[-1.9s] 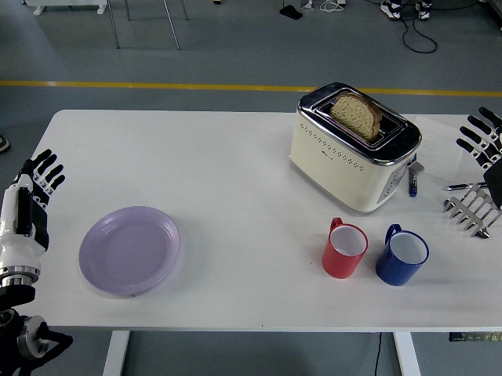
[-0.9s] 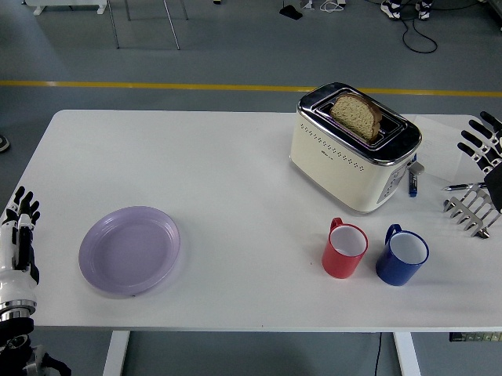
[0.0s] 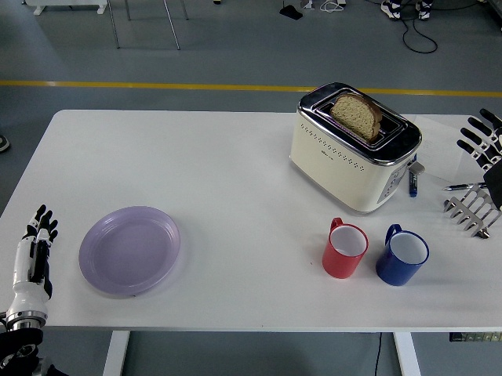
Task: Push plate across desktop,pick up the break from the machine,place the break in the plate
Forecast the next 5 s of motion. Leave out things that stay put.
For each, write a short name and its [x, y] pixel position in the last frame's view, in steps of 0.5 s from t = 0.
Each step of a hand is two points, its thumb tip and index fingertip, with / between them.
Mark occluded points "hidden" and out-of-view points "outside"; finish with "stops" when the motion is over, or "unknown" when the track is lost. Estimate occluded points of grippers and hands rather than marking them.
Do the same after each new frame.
purple plate: [129, 251] [129, 251] [129, 251] [129, 251] [131, 251] [139, 251] [154, 253] [174, 256] [191, 261] [203, 269] [211, 273]
left hand: [45, 218]/[44, 206] [45, 218]/[44, 206] [59, 227]/[58, 212] [72, 233]/[70, 217] [80, 232]/[80, 217] [90, 230]/[90, 215] [103, 228]/[105, 214] [123, 228]/[127, 214] [141, 232]/[145, 218] [156, 234]/[163, 221] [163, 233]/[170, 219]
right hand: [500, 136]/[482, 110] [500, 131]/[484, 105] [500, 131]/[483, 105] [500, 131]/[481, 106] [500, 132]/[478, 106] [500, 130]/[476, 104] [500, 129]/[474, 102] [496, 131]/[469, 103] [490, 137]/[463, 109] [486, 143]/[459, 114] [482, 145]/[455, 117]

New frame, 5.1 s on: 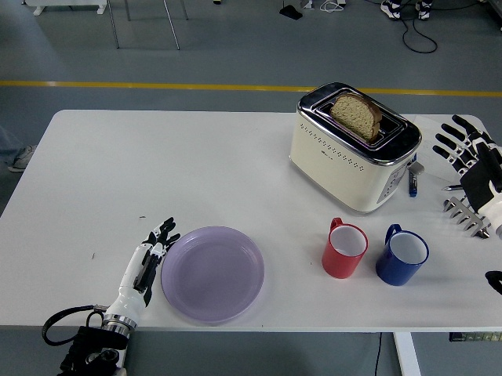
purple plate: [213, 274] [217, 276] [221, 277] stops
left hand: [164, 233]/[172, 219] [168, 231]/[177, 218] [171, 228]/[182, 215] [176, 224]/[187, 211] [176, 221]/[188, 208] [175, 218]/[187, 205] [175, 217]/[186, 203] [167, 211]/[178, 196] [140, 198]/[149, 183] [97, 187]/[106, 171] [71, 179]/[80, 163]
right hand: [481, 145]/[454, 117] [481, 145]/[454, 117] [481, 143]/[454, 116] [481, 142]/[454, 115] [481, 142]/[454, 114] [483, 140]/[457, 112] [484, 139]/[457, 112] [486, 137]/[459, 109] [485, 123]/[459, 93] [447, 96]/[435, 66] [382, 79]/[391, 45]

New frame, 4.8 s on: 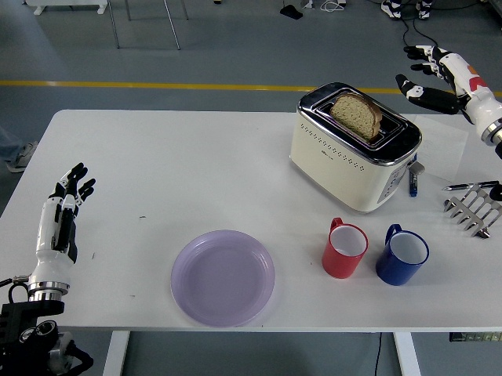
slice of bread: [355, 128] [355, 128] [355, 128] [354, 129] [353, 130] [357, 117] [365, 72] [323, 86] [264, 202] [246, 256] [235, 259]
left hand: [72, 181]/[82, 164] [68, 177]/[78, 161] [69, 175]/[78, 159] [68, 172]/[76, 156] [67, 169]/[75, 152] [61, 172]/[69, 155] [59, 179]/[67, 163] [60, 183]/[68, 168] [61, 183]/[70, 168] [56, 181]/[66, 166] [58, 179]/[67, 163]
right hand: [398, 77]/[406, 49] [358, 83]/[369, 38] [346, 104]/[355, 68] [345, 109]/[351, 81] [343, 113]/[348, 92] [350, 95]/[353, 77] [362, 45]/[363, 29] [324, 54]/[324, 35] [264, 167]/[263, 150] [246, 222]/[246, 206] [235, 227]/[236, 211]

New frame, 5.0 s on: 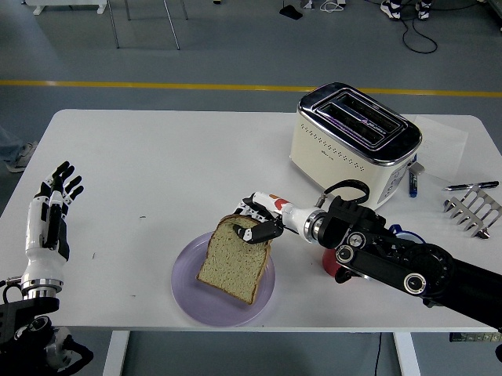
purple plate: [223, 278] [226, 285] [229, 287] stops
slice of bread: [235, 259] [236, 268] [238, 272] stops
left hand: [58, 179]/[67, 163] [65, 183]/[73, 168] [67, 187]/[76, 172] [66, 187]/[75, 172] [63, 186]/[72, 170] [59, 184]/[68, 168] [57, 179]/[65, 163] [56, 179]/[65, 163] [60, 182]/[69, 166] [60, 177]/[72, 162] [60, 179]/[79, 160]
right hand: [235, 227]/[236, 211] [233, 238]/[232, 223] [240, 238]/[230, 215] [235, 225]/[222, 192] [239, 163]/[225, 134] [357, 96]/[337, 48] [451, 129]/[428, 91] [473, 154]/[451, 125] [475, 162]/[454, 134] stops

